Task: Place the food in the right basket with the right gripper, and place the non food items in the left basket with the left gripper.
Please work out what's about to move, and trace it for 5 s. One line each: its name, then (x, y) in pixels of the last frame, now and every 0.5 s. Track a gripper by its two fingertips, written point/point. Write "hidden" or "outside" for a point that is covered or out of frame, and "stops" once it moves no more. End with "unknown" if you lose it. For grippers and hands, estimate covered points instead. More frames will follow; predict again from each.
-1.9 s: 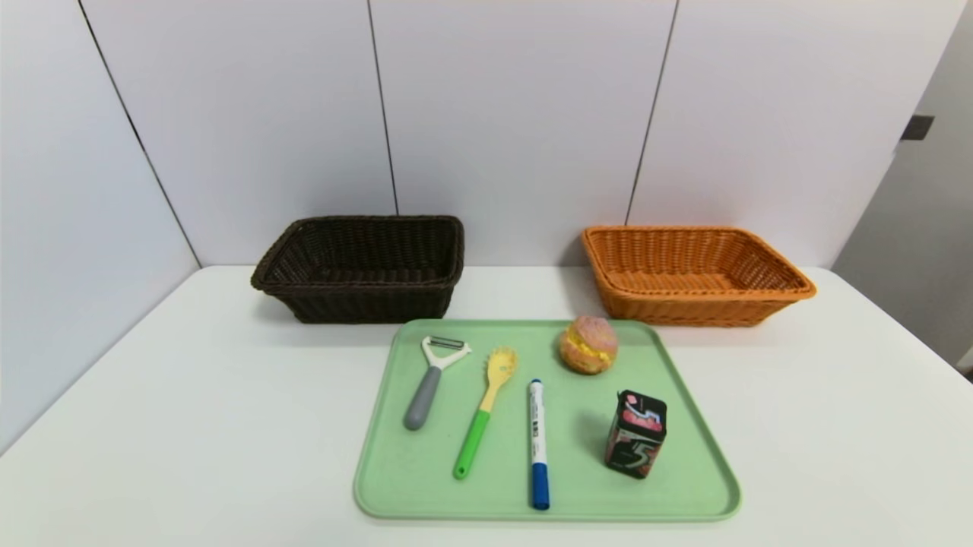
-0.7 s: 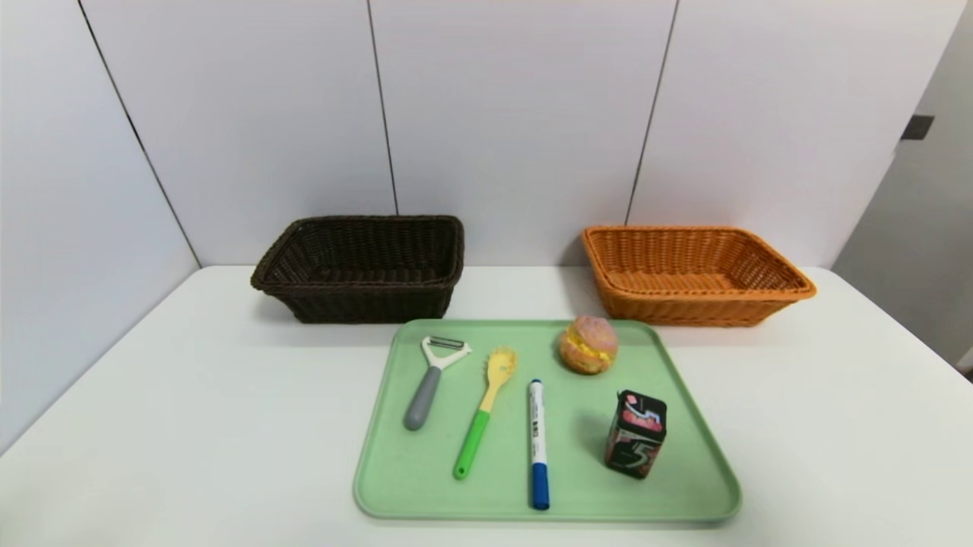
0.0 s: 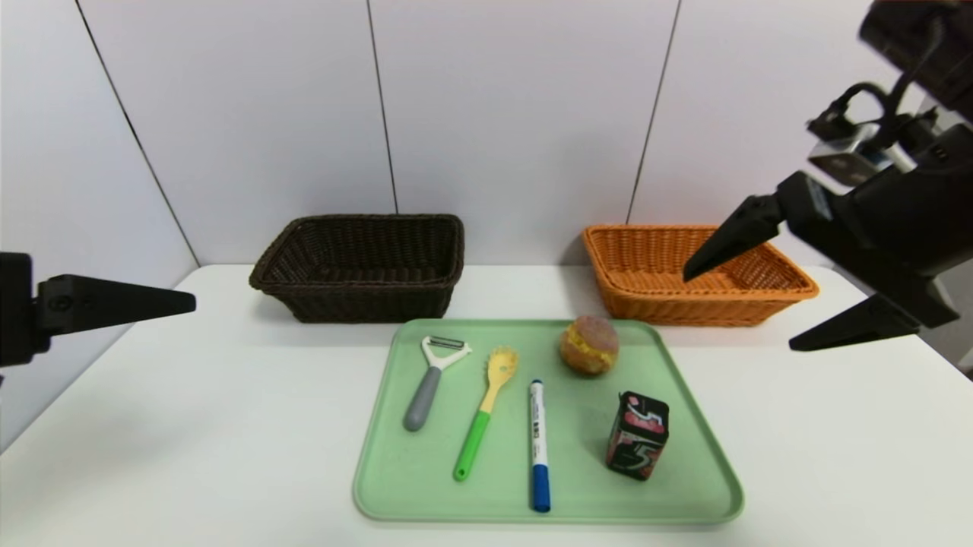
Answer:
black chewing gum container: (637, 435) (637, 435) (637, 435) (637, 435) (637, 435) (636, 435) (636, 423) (649, 322) (662, 244) (674, 230) (672, 238)
robot's left gripper: (91, 317)/(178, 300) (229, 292)/(311, 288) (268, 314)/(347, 310) (272, 318)/(350, 314) stops
robot's right gripper: (701, 275)/(806, 339) (632, 365)/(744, 417) (613, 390)/(721, 435) (598, 413)/(700, 451) (589, 424)/(687, 459) (592, 435)/(671, 462) (610, 443)/(655, 459) (615, 401)/(660, 419) (659, 205)/(689, 227) (677, 201)/(701, 220) (663, 235)/(686, 252)

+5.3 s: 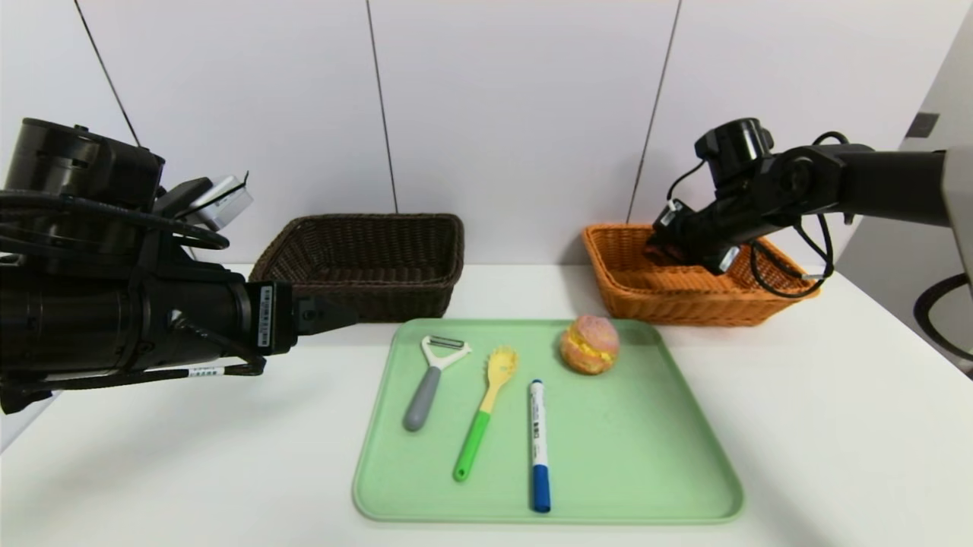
black chewing gum container: (666, 251) (649, 268) (642, 277) (642, 277) (642, 277) (642, 277) hidden hidden hidden hidden hidden
bun with yellow filling: (588, 345) (588, 345) (588, 345) (588, 345) (588, 345) (588, 345) (588, 345) (588, 345) (588, 345) (587, 341) (583, 310)
robot's right gripper: (658, 243)/(680, 260) (652, 248)/(681, 269) (650, 236)/(691, 266) (648, 159)/(702, 193) (614, 244)/(698, 272) (588, 313)/(675, 343) (564, 331)/(640, 356) (559, 337)/(630, 357) (557, 340)/(627, 359) (575, 346)/(609, 354) (572, 318)/(606, 327)

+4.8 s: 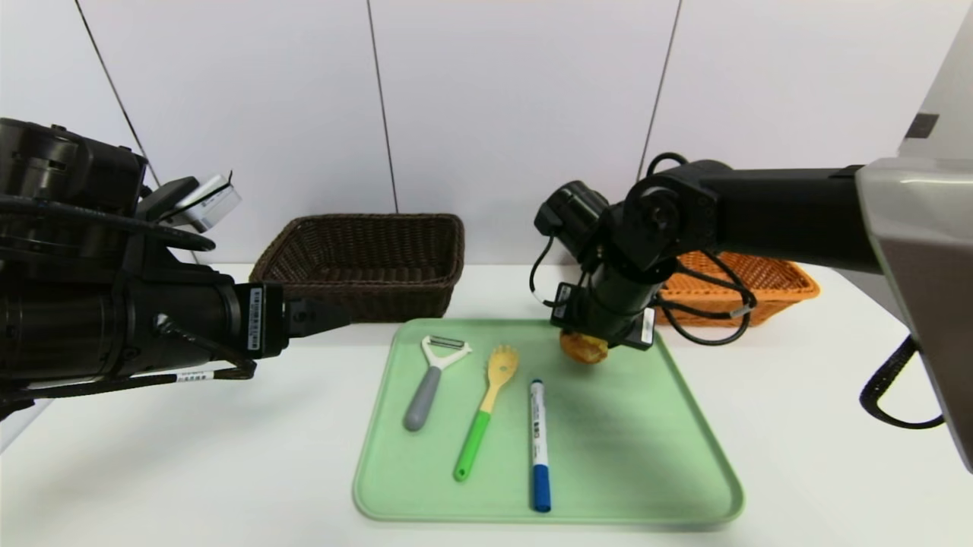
bun with yellow filling: (585, 336) (597, 265) (681, 169) (702, 228) (701, 258) (700, 263) (699, 268) stops
robot's left gripper: (265, 322)/(344, 316) (265, 320)/(345, 315) (264, 320)/(344, 314) (263, 320)/(343, 314) (262, 318)/(342, 312) (261, 318)/(341, 312) (258, 318)/(338, 312) (247, 310)/(329, 303) (279, 297)/(365, 295) (402, 318)/(498, 306) (479, 381)/(577, 387)
robot's right gripper: (574, 335)/(607, 344) (571, 254)/(607, 265) (668, 168)/(701, 181) (695, 223)/(724, 235) (695, 253)/(722, 265) (688, 254)/(729, 270) (684, 252)/(736, 273) (696, 205)/(758, 231) (725, 208)/(815, 235) (785, 252)/(893, 279) (811, 358)/(920, 360)

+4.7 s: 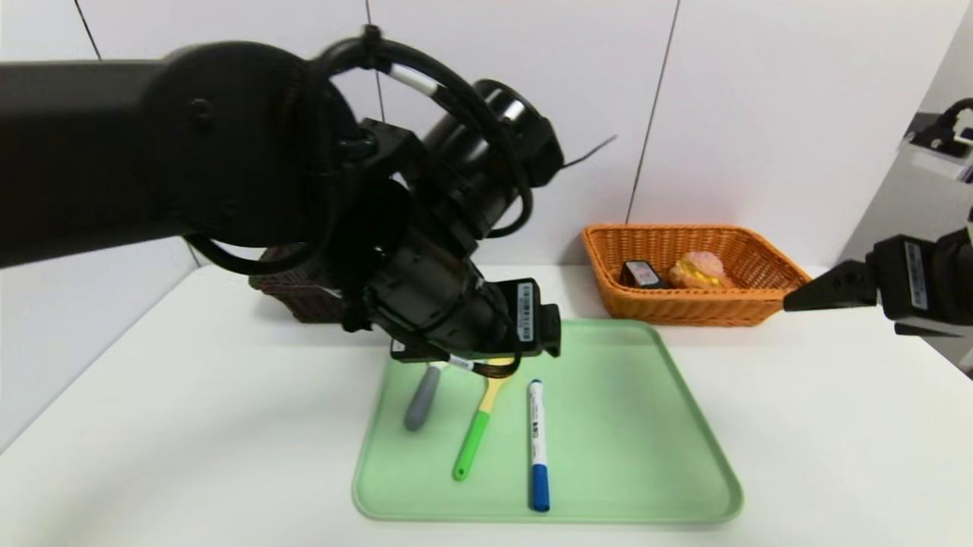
white marker with blue cap: (538, 444) (538, 444) (538, 444) (538, 444) (538, 444) (538, 444) (538, 444) (538, 444) (540, 444) (553, 431) (557, 333)
robot's left gripper: (451, 351)/(550, 345) (491, 395)/(586, 410) (508, 403)/(596, 423) (504, 408)/(589, 422) (504, 416)/(590, 428) (511, 428)/(598, 440) (505, 430)/(592, 444) (504, 431)/(590, 446) (525, 435)/(568, 443) (549, 434)/(555, 435) (587, 342)/(594, 342)
robot's right gripper: (800, 307)/(911, 328) (805, 356)/(905, 342) (810, 364)/(912, 354) (816, 371)/(919, 362) (820, 373)/(923, 365) (820, 372)/(923, 364) (819, 370)/(923, 362) (819, 370)/(922, 362) (820, 368)/(924, 360) stops

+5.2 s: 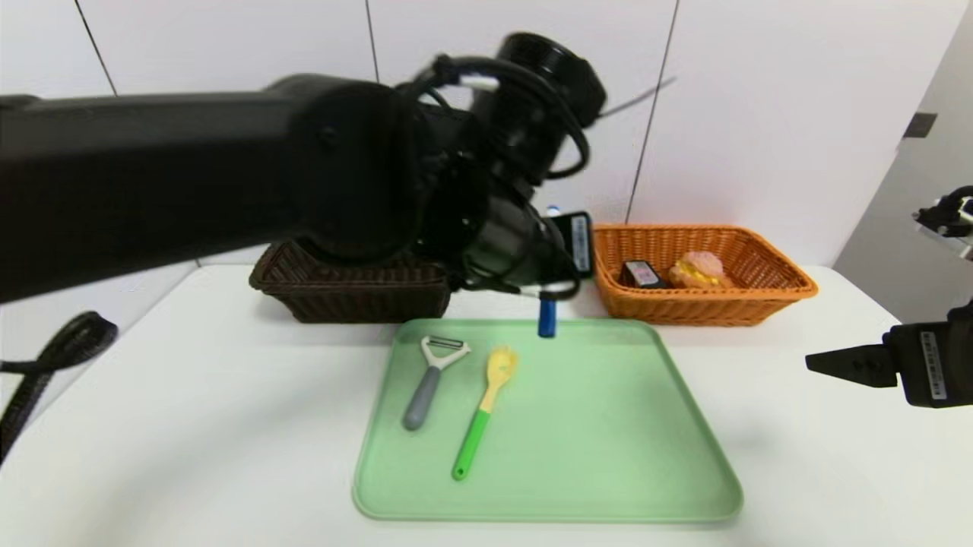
white marker with blue cap: (549, 272) (378, 184) (343, 216) (340, 243) (333, 253) (331, 257) (333, 255) (340, 277) (341, 278) hidden hidden
robot's left gripper: (552, 271)/(558, 271) (375, 171)/(381, 169) (335, 208)/(340, 206) (338, 239)/(342, 237) (333, 249)/(337, 248) (332, 256)/(336, 254) (331, 250)/(335, 248) (316, 252)/(347, 241) (315, 196)/(373, 178) (319, 271)/(404, 281) (384, 337)/(466, 355)

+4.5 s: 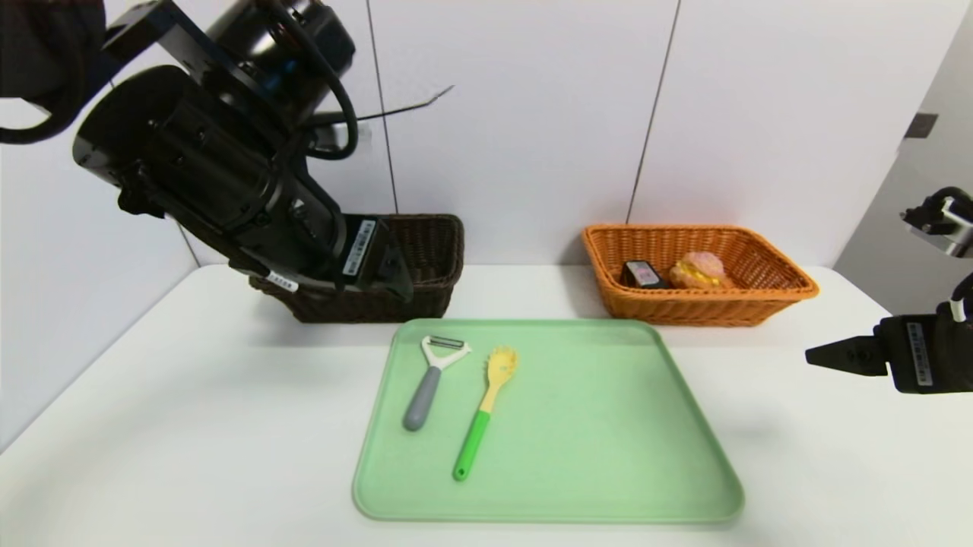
peeler with grey handle: (433, 380) (433, 380) (433, 380) (433, 380) (433, 380) (433, 380) (433, 380) (434, 381) (444, 379) (486, 330) (445, 212)
robot's left gripper: (321, 277)/(407, 289) (386, 341)/(469, 360) (383, 369)/(460, 391) (386, 378)/(461, 399) (393, 385)/(465, 406) (394, 391)/(466, 412) (395, 393)/(465, 415) (408, 397)/(448, 410) (422, 401)/(433, 405) (462, 370)/(474, 373) (458, 219)/(470, 215)
robot's right gripper: (824, 363)/(930, 358) (827, 363)/(934, 358) (829, 363)/(936, 358) (830, 364)/(937, 359) (832, 363)/(939, 359) (833, 365)/(940, 360) (833, 366)/(940, 361) (833, 366)/(940, 361) (837, 370)/(944, 365) stops

